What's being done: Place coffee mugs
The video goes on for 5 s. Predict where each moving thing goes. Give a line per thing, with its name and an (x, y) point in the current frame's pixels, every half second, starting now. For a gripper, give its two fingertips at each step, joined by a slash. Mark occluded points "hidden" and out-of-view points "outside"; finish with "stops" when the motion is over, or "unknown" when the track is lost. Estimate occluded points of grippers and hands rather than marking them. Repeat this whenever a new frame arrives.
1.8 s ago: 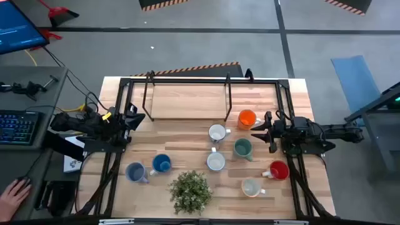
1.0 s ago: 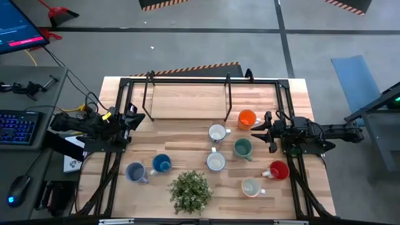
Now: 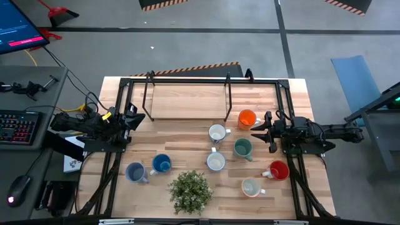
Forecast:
robot's left gripper: (145, 116)/(145, 116) (144, 116)/(144, 116) (145, 114)/(145, 114) (145, 113)/(145, 113) (140, 102)/(140, 103) (140, 101)/(140, 101) (167, 122)/(167, 122) (187, 124)/(188, 127) (197, 112)/(199, 121) (194, 113)/(195, 122) (202, 116)/(204, 124)
robot's right gripper: (251, 134)/(250, 130) (251, 134)/(250, 130) (251, 134)/(250, 130) (251, 134)/(250, 130) (253, 122)/(252, 119) (256, 116)/(256, 113) (254, 120)/(253, 117) (254, 123)/(254, 120) (260, 123)/(258, 118) (257, 121)/(257, 115) (256, 123)/(257, 118)

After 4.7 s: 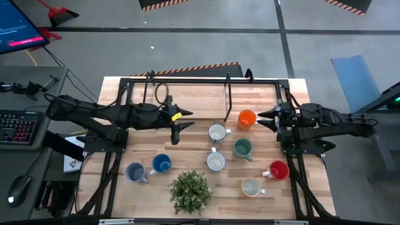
white patterned mug with dark rim: (217, 133) (217, 133) (217, 133) (217, 133) (217, 133) (217, 133) (216, 134) (215, 132) (214, 124) (212, 116) (211, 107)
robot's left gripper: (193, 114)/(195, 122) (210, 118)/(211, 125) (217, 119)/(218, 127) (215, 122)/(215, 128) (213, 123)/(213, 130) (214, 122)/(215, 129) (215, 126)/(215, 127) (214, 123)/(214, 123) (198, 105)/(198, 105) (201, 87)/(201, 87) (206, 96)/(206, 96)
robot's right gripper: (257, 121)/(257, 116) (255, 125)/(257, 120) (259, 128)/(261, 124) stops

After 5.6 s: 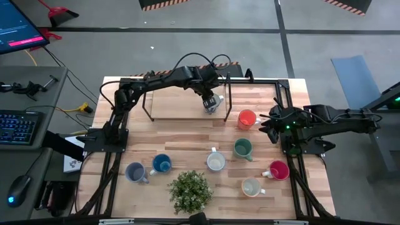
orange mug with white handle: (248, 119) (248, 119) (248, 119) (248, 119) (248, 119) (245, 121) (239, 124) (232, 128) (223, 132) (217, 135) (217, 135)
robot's left gripper: (210, 93)/(211, 96) (207, 87)/(209, 90) (173, 110)/(173, 113) (158, 127)/(159, 130) (158, 125)/(160, 128) (159, 123)/(161, 127) stops
robot's right gripper: (259, 129)/(261, 125) (259, 127)/(261, 123) (251, 119)/(254, 114) (248, 115)/(251, 110) (256, 111)/(260, 107) (255, 114)/(259, 112) (247, 120)/(249, 118) (239, 125)/(241, 122) (229, 128)/(231, 126) (223, 122)/(225, 119) (228, 131)/(230, 128)

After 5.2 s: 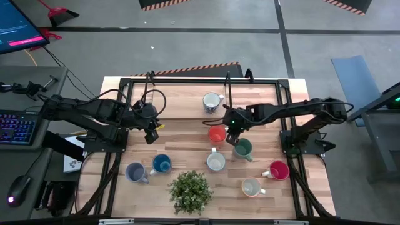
orange mug with white handle: (217, 135) (210, 135) stops
lavender-gray mug: (137, 173) (137, 173) (137, 173) (137, 173) (137, 173) (137, 173) (137, 173) (138, 173) (142, 173) stops
robot's left gripper: (160, 121)/(161, 124) (160, 120)/(161, 124) (160, 120)/(161, 124) (159, 123)/(161, 126) (142, 147)/(143, 151) (130, 157)/(130, 161) (133, 161)/(132, 165) (135, 161)/(135, 165) (140, 161)/(139, 165) (143, 162)/(143, 166) (139, 165)/(139, 165)
robot's right gripper: (227, 132)/(228, 129) (216, 135)/(218, 131) (218, 121)/(220, 117) (256, 136)/(257, 132) (251, 133)/(252, 130) (251, 130)/(252, 128) (251, 130)/(252, 127) (251, 131)/(252, 129) (251, 131)/(252, 129) stops

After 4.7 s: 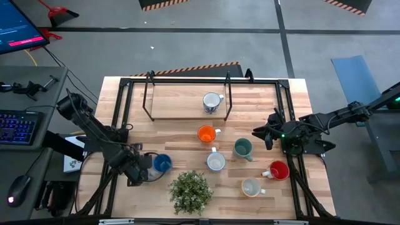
lavender-gray mug: (146, 173) (140, 172) (141, 161) (152, 133) (163, 105) (167, 93) (166, 92) (167, 92) (167, 92) (166, 92) (163, 92)
robot's left gripper: (142, 165)/(142, 166) (134, 165)/(134, 165) (144, 149)/(144, 149) (165, 108)/(165, 108) (167, 92)/(167, 92) (160, 86)/(160, 86) (161, 87)/(161, 87) (161, 86)/(163, 87) (165, 78)/(167, 80) (179, 90)/(180, 93) (172, 89)/(173, 92)

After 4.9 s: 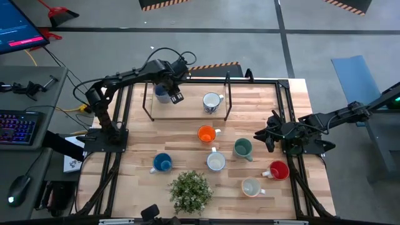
robot's left gripper: (173, 89)/(175, 92) (172, 86)/(173, 88) (172, 106)/(172, 109) (160, 140)/(160, 144) (161, 147)/(162, 150) (161, 151)/(162, 154) (151, 148)/(151, 151) (135, 125)/(136, 128) (140, 136)/(141, 140) (155, 150)/(156, 154) (162, 151)/(163, 155)
robot's right gripper: (254, 137)/(255, 134) (254, 137)/(255, 135) (254, 138)/(255, 135) (253, 137)/(254, 134) (253, 138)/(254, 135) (253, 138)/(254, 135) (249, 138)/(250, 134) (245, 141)/(247, 137) (243, 144)/(245, 140) stops

